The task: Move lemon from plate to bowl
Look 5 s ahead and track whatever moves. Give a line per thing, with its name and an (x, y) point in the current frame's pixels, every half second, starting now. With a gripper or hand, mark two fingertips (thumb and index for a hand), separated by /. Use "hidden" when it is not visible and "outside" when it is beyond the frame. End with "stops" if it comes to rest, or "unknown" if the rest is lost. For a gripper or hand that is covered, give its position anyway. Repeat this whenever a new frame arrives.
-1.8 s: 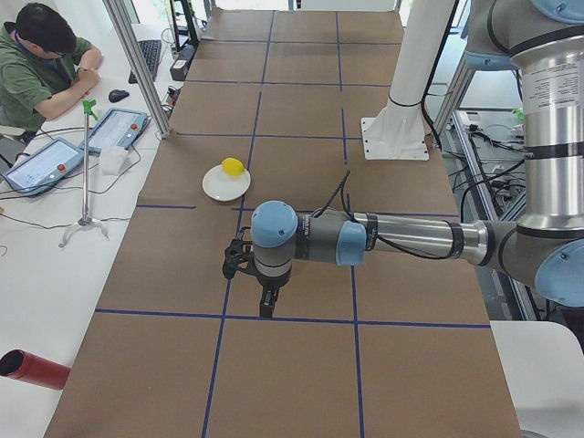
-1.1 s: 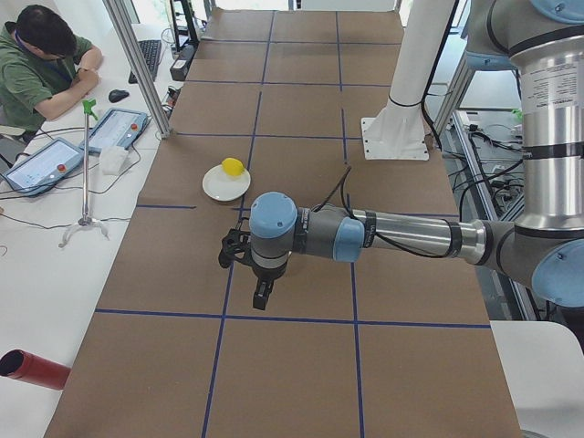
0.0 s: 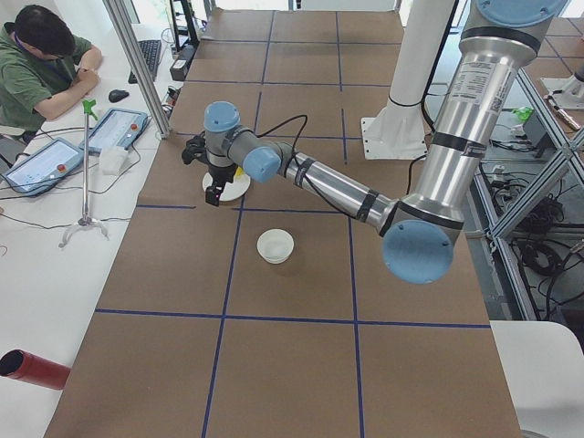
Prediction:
yellow lemon: (233, 167) (233, 167) (233, 167) (233, 167) (233, 167) (232, 166) (229, 166) (239, 187) (251, 209) (270, 233) (273, 236)
black robot gripper: (212, 205)/(214, 196) (218, 177)/(220, 170) (221, 175)/(223, 167) (225, 175)/(226, 167) (228, 174)/(230, 166) (229, 174)/(230, 165) (226, 174)/(227, 166) (238, 197)/(239, 187) (251, 220)/(252, 210) (272, 245)/(273, 234) (275, 247)/(275, 236)

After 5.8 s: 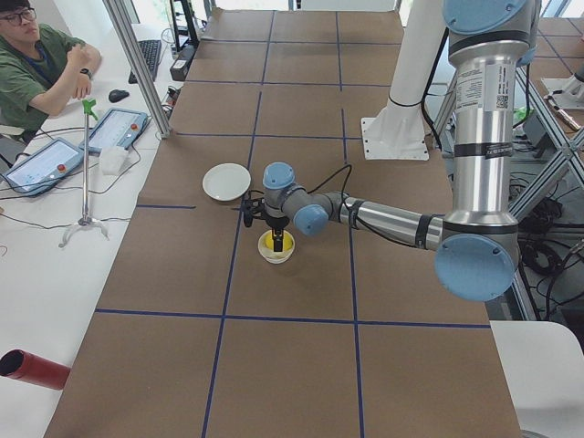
black robot gripper: (278, 251)/(278, 240) (270, 275)/(271, 265) (262, 300)/(264, 290) (264, 313)/(266, 303) (273, 317)/(275, 307) (282, 321)/(284, 312) stops
human hand on the left: (79, 45)/(89, 54) (57, 45)/(67, 41) (35, 46)/(46, 28) (24, 47)/(35, 25) (22, 47)/(32, 30) (19, 47)/(28, 35) (24, 44)/(34, 35) (30, 41)/(42, 33) (35, 38)/(50, 32) (32, 40)/(47, 35) (28, 42)/(42, 38)

